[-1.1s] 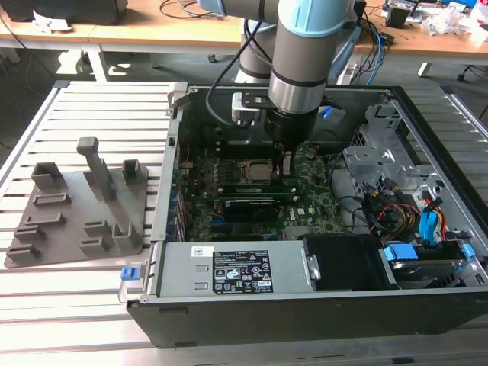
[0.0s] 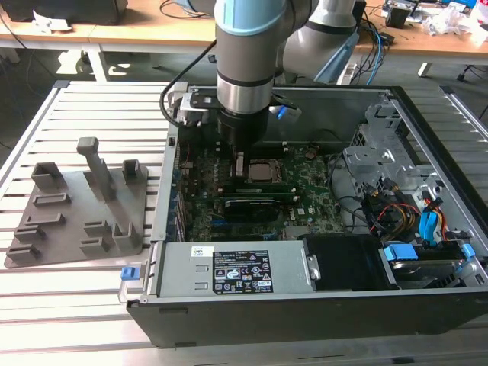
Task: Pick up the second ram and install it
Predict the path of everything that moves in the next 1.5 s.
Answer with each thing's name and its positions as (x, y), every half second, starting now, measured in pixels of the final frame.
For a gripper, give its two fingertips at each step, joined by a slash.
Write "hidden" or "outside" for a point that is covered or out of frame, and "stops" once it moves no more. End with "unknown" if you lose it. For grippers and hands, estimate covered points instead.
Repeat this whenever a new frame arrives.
black robot gripper: (239, 181)/(238, 176) (235, 187)/(234, 181) (244, 186)/(243, 181) (261, 185)/(260, 179)

